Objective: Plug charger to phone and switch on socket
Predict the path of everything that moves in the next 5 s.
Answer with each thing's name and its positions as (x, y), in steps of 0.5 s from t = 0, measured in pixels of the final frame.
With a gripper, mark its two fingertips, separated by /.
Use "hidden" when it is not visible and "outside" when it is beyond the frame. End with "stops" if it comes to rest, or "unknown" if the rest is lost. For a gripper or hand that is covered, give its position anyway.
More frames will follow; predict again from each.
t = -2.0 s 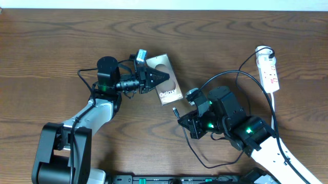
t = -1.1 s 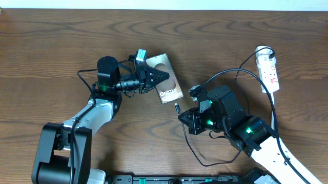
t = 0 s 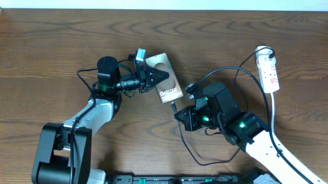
robot's right gripper: (176, 116)/(176, 116) (177, 116)/(177, 116) (177, 116)/(177, 116) (177, 117)/(177, 117) (177, 116)/(177, 116) (177, 115)/(177, 115) (176, 114)/(176, 114) (175, 113)/(175, 113) (174, 113)/(174, 113) (174, 110)/(174, 110) (172, 108)/(172, 108)

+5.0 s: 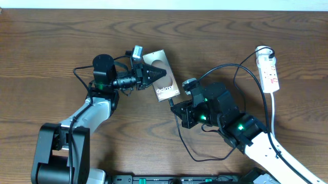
Galaxy smartphone: (161, 76) (159, 71) (159, 66) (160, 65) (162, 69) (166, 75) (175, 89) (172, 104) (171, 104) (173, 102) (175, 102)
black charger cable plug: (171, 102) (170, 97) (168, 94) (167, 93) (170, 97) (173, 103) (177, 117) (173, 128) (172, 128) (173, 126) (174, 125)
robot's left gripper: (166, 73)/(166, 73) (164, 68)/(164, 68) (164, 64)/(165, 64) (165, 63)/(165, 63) (165, 63)/(165, 63) (172, 74)/(172, 74) (180, 88)/(181, 88) (176, 104)/(177, 104) (174, 104)/(175, 104) (173, 101)/(179, 100) (171, 101)/(180, 100)
robot's right gripper: (172, 108)/(172, 108) (170, 102)/(170, 102) (168, 98)/(168, 98) (168, 98)/(168, 98) (167, 98)/(169, 97) (171, 97)/(182, 92) (205, 104)/(221, 100) (218, 111)/(237, 108) (219, 111)/(238, 108) (219, 111)/(239, 108) (220, 114)/(241, 112)

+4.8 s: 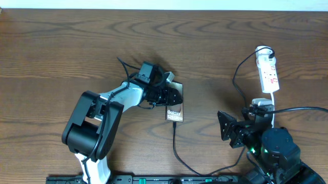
robot's left gripper: (174, 102)/(182, 101) (166, 100)/(178, 99) (145, 96)/(160, 96) (114, 83)/(137, 84) (82, 111)/(109, 112) (70, 116)/(99, 107) (76, 105)/(104, 94) (90, 88)/(119, 85) (82, 108)/(113, 106) (93, 100)/(122, 100) (100, 98)/(127, 99)
robot's right gripper: (220, 113)/(240, 110) (220, 114)/(242, 112) (220, 114)/(242, 111) (223, 112)/(245, 111) (229, 110)/(251, 113) (258, 119)/(281, 128) (281, 130)/(291, 138) (288, 132)/(290, 134) (289, 133)/(290, 134) (287, 134)/(287, 134) (283, 136)/(283, 136)

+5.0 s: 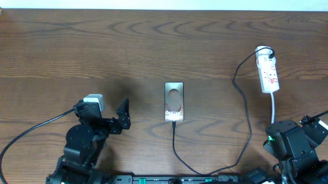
robot's left gripper: (100, 98)/(127, 99) (100, 101)/(127, 102) (101, 105)/(127, 106) (101, 109)/(127, 109) (101, 109)/(127, 109) (100, 117)/(127, 116) (99, 127)/(125, 127) stops
robot's right gripper: (283, 136)/(283, 136) (278, 136)/(278, 136) (277, 124)/(277, 124) (279, 111)/(279, 111) (284, 104)/(284, 104) (286, 83)/(286, 83) (284, 80)/(284, 80) (284, 71)/(284, 71) (278, 68)/(278, 68) (276, 67)/(276, 67) (275, 66)/(275, 66)

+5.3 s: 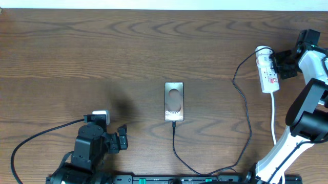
robot's right gripper: (274, 68)/(274, 68) (274, 67)/(274, 67) (275, 66)/(275, 66) (275, 66)/(275, 66) (272, 67)/(272, 67) (272, 67)/(272, 67) (272, 67)/(272, 67) (271, 67)/(271, 67) (271, 68)/(271, 68) (270, 68)/(270, 68) (267, 70)/(267, 70)

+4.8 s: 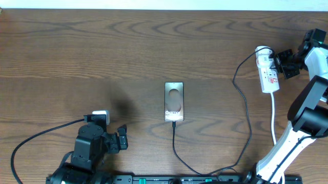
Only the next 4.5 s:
robot's right gripper: (270, 69)/(270, 69) (258, 71)/(258, 71) (253, 79)/(253, 79) (296, 75)/(296, 75) (324, 83)/(324, 83) (315, 126)/outside (301, 158)/outside (290, 152)/(324, 177) (264, 116)/(296, 121) (244, 101)/(272, 100)

